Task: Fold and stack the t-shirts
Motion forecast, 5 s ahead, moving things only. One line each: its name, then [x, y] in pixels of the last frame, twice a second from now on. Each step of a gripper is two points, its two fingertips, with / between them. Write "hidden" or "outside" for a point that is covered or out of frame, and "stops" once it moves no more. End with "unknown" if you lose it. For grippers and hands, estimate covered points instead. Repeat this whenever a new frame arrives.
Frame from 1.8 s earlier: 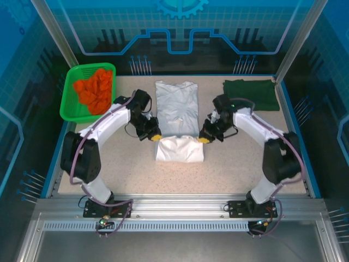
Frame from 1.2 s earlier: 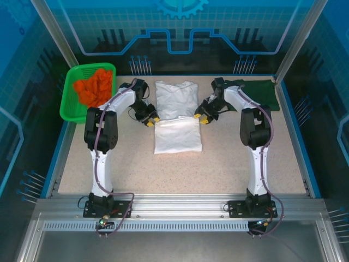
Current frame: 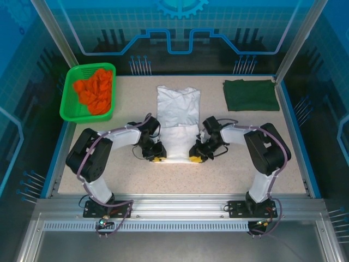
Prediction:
white t-shirt: [178, 126] [180, 133] [181, 132] [181, 130] [181, 130] [181, 130] [181, 130] [181, 130] [180, 131] [179, 134] [178, 136]
robot's left gripper: [160, 160]/[164, 159] [153, 154]/[160, 152] [175, 136]/[179, 135] [162, 131]/[172, 127] [147, 166]/[155, 162] [152, 168]/[158, 164] [152, 169]/[156, 166] [154, 168]/[157, 166] [154, 169]/[155, 169] [148, 182]/[149, 182] [157, 157]/[157, 156]
robot's right gripper: [190, 159]/[193, 161] [193, 158]/[197, 160] [196, 136]/[197, 137] [198, 134]/[203, 138] [201, 166]/[209, 170] [198, 167]/[205, 169] [200, 168]/[203, 168] [202, 167]/[202, 167] [199, 173]/[199, 173] [201, 189]/[201, 189] [199, 157]/[199, 157]

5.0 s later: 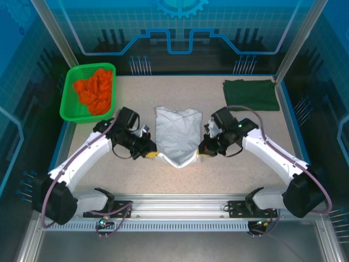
white t-shirt: [178, 136] [180, 129] [179, 124] [179, 124] [178, 127] [175, 133] [174, 136] [172, 137] [166, 138] stops
robot's left gripper: [157, 154]/[158, 154] [160, 112]/[161, 112] [150, 108]/[153, 103] [157, 109]/[163, 102] [170, 137]/[175, 133] [148, 153]/[157, 148] [172, 149]/[174, 148] [154, 161]/[159, 159] [147, 138]/[151, 135] [150, 122]/[153, 120] [142, 110]/[151, 103]
robot's right gripper: [199, 154]/[199, 154] [199, 114]/[199, 114] [194, 101]/[201, 108] [196, 103]/[202, 109] [188, 135]/[193, 139] [185, 146]/[190, 149] [188, 145]/[189, 145] [196, 153]/[198, 154] [189, 131]/[192, 132] [179, 120]/[182, 121] [182, 109]/[192, 115]

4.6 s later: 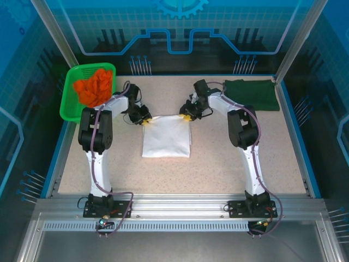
white t-shirt: [166, 136] [165, 135] [165, 136] [165, 136] [164, 136] [169, 131] [178, 122] [202, 106] [224, 93] [237, 87] [247, 86]
robot's left gripper: [147, 122]/[150, 121] [141, 110]/[152, 102] [152, 153]/[165, 147] [152, 152]/[164, 147] [152, 152]/[164, 147] [149, 152]/[163, 146] [144, 140]/[158, 132] [137, 155]/[151, 146] [136, 157]/[151, 148] stops
robot's right gripper: [180, 116]/[184, 118] [182, 111]/[193, 117] [176, 134]/[192, 136] [175, 136]/[187, 137] [173, 137]/[183, 139] [175, 139]/[177, 139] [191, 121]/[192, 121] [213, 97]/[215, 97] [230, 88]/[231, 87] [243, 76]/[245, 75] [253, 83]/[254, 83]

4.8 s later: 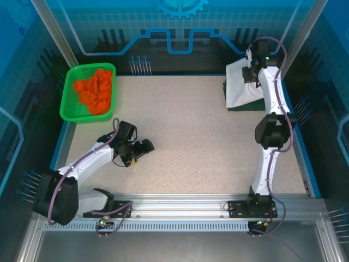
white t-shirt: [245, 83] [249, 89] [251, 94] stops
robot's left gripper: [136, 160]/[151, 151] [137, 159]/[152, 150] [138, 157]/[154, 148] [138, 155]/[154, 145] [137, 152]/[154, 143] [133, 150]/[150, 140] [108, 120]/[127, 111] [88, 139]/[106, 130] [100, 128]/[117, 122] [109, 125]/[127, 123] [112, 122]/[130, 120]
robot's right gripper: [250, 78]/[251, 78] [258, 87]/[259, 87] [260, 85]/[277, 86] [251, 97]/[262, 103] [232, 95]/[247, 100] [220, 102]/[235, 106] [230, 97]/[248, 100] [230, 125]/[249, 124] [225, 124]/[243, 121] stops

